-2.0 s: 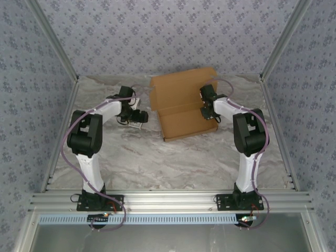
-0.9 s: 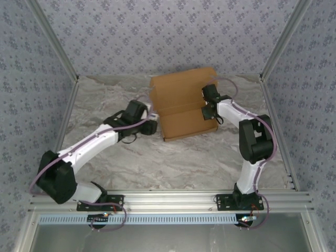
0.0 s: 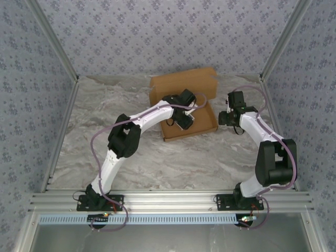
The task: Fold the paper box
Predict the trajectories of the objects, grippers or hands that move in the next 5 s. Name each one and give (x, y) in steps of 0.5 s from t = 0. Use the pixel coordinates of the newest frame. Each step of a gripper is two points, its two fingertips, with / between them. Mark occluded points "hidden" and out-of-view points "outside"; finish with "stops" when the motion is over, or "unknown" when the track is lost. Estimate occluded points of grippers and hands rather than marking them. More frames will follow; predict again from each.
brown cardboard box: (184, 103) (184, 103) (184, 103) (182, 103) (177, 103) (176, 103) (176, 104) (174, 104) stops
deck of playing cards: (184, 122) (184, 123) (184, 123) (182, 123) (177, 123) (176, 123) (175, 123) (173, 124) stops
robot's left gripper: (179, 118)/(186, 125) (179, 115)/(188, 123) (168, 113)/(179, 121) (130, 109)/(144, 109) (125, 104)/(139, 104) (131, 96)/(143, 98) (138, 94)/(147, 96) (140, 95)/(147, 96) (140, 97)/(144, 98) (142, 97)/(144, 97) (143, 95)/(146, 96)
robot's right gripper: (223, 120)/(233, 120) (223, 118)/(234, 119) (220, 111)/(231, 112) (209, 116)/(218, 117) (200, 118)/(209, 118) (209, 89)/(218, 88) (202, 86)/(208, 84) (198, 86)/(201, 85) (199, 86)/(201, 85) (199, 88)/(200, 88) (198, 89)/(198, 89)

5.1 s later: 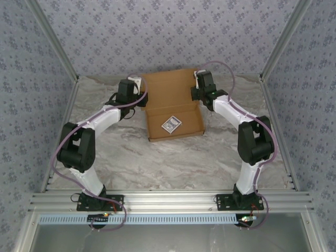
brown cardboard box: (172, 104) (171, 104) (171, 104) (173, 103) (175, 112) (175, 118) (175, 122) (177, 121) (179, 108) (181, 105) (181, 104)
deck of playing cards: (171, 124) (170, 124) (170, 123) (172, 121) (172, 127) (172, 131) (172, 135) (174, 134) (173, 122) (175, 120) (174, 119)
robot's left gripper: (142, 95)/(146, 95) (143, 93)/(144, 93) (143, 93)/(143, 93) (144, 95)/(145, 95) (146, 104)/(146, 103) (146, 109)/(146, 109) (144, 113)/(145, 113) (140, 113)/(146, 113) (136, 109)/(143, 109) (137, 90)/(149, 93) (150, 84)/(156, 87)
robot's right gripper: (198, 89)/(198, 89) (197, 90)/(198, 89) (197, 90)/(198, 90) (199, 89)/(199, 89) (201, 97)/(201, 97) (202, 104)/(203, 104) (203, 110)/(203, 110) (205, 109)/(205, 109) (209, 107)/(209, 107) (211, 103)/(211, 103) (210, 101)/(211, 101)

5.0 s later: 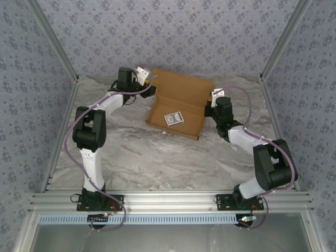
brown cardboard box: (181, 104) (180, 102) (181, 106) (182, 110) (182, 115) (182, 122) (182, 128) (181, 123) (177, 119) (175, 123) (175, 125)
deck of playing cards: (174, 119) (173, 118) (175, 120) (177, 122) (178, 126) (177, 132) (177, 135) (177, 130) (174, 127) (173, 129) (172, 130)
robot's left gripper: (150, 84)/(156, 87) (154, 82)/(155, 83) (156, 87)/(156, 87) (155, 96)/(155, 96) (154, 107)/(154, 107) (152, 114)/(152, 114) (153, 119)/(153, 119) (152, 113)/(152, 113) (147, 109)/(147, 109) (146, 115)/(146, 115) (145, 118)/(145, 118)
robot's right gripper: (210, 101)/(211, 101) (210, 100)/(210, 100) (211, 92)/(211, 92) (209, 95)/(209, 95) (208, 103)/(208, 104) (208, 110)/(208, 110) (210, 118)/(211, 118) (210, 112)/(210, 112) (203, 105)/(204, 105) (202, 111)/(203, 111) (203, 117)/(206, 117)

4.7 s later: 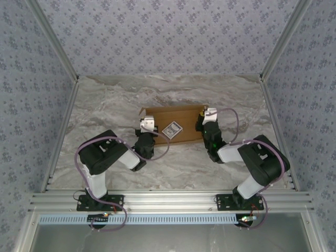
robot's left gripper: (146, 117)/(146, 117) (145, 119)/(145, 119) (145, 119)/(145, 119) (145, 119)/(145, 119) (145, 119)/(145, 119) (146, 121)/(146, 121) (147, 126)/(150, 126) (141, 131)/(150, 132) (136, 133)/(146, 135) (131, 116)/(142, 118) (141, 119)/(152, 121)
robot's right gripper: (203, 112)/(204, 112) (204, 118)/(206, 119) (206, 118)/(210, 118) (206, 107)/(216, 106) (182, 88)/(192, 84) (176, 103)/(184, 99) (177, 112)/(185, 109) (178, 114)/(186, 110) (179, 114)/(187, 111) (181, 120)/(189, 117) (182, 126)/(190, 123)

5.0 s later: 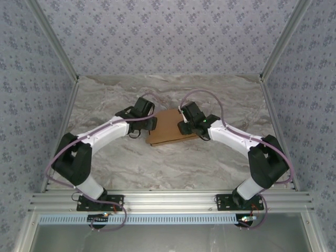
robot's left gripper: (141, 120)/(153, 122) (143, 122)/(154, 124) (142, 120)/(153, 122) (128, 116)/(142, 114) (133, 115)/(147, 112) (147, 105)/(160, 106) (157, 110)/(167, 111) (153, 120)/(163, 120) (158, 114)/(167, 114) (159, 118)/(166, 118) (159, 119)/(164, 118)
robot's right gripper: (182, 126)/(190, 123) (183, 132)/(190, 129) (183, 130)/(191, 126) (198, 127)/(214, 123) (200, 133)/(215, 131) (187, 148)/(200, 148) (184, 133)/(195, 136) (187, 118)/(195, 122) (191, 127)/(198, 130) (192, 127)/(194, 128) (193, 125)/(193, 125)

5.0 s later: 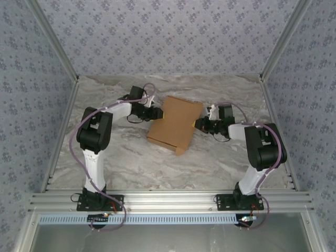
brown cardboard box: (175, 124) (175, 124) (175, 124) (176, 124) (176, 124) (176, 122) (176, 121) (174, 120) (172, 118) (171, 117) (169, 117)
robot's left gripper: (159, 119)/(164, 118) (159, 120)/(163, 118) (161, 122)/(163, 121) (163, 124)/(165, 123) (163, 125)/(166, 123) (163, 125)/(166, 123) (163, 127)/(166, 125) (162, 127)/(165, 125) (149, 124)/(156, 121) (145, 122)/(157, 122) (153, 130)/(171, 135)
robot's right gripper: (193, 125)/(193, 125) (192, 121)/(193, 121) (193, 117)/(193, 117) (192, 115)/(192, 115) (191, 114)/(191, 114) (188, 111)/(188, 111) (184, 111)/(184, 111) (178, 110)/(179, 110) (176, 107)/(176, 108) (172, 107)/(173, 107) (169, 106)/(169, 106)

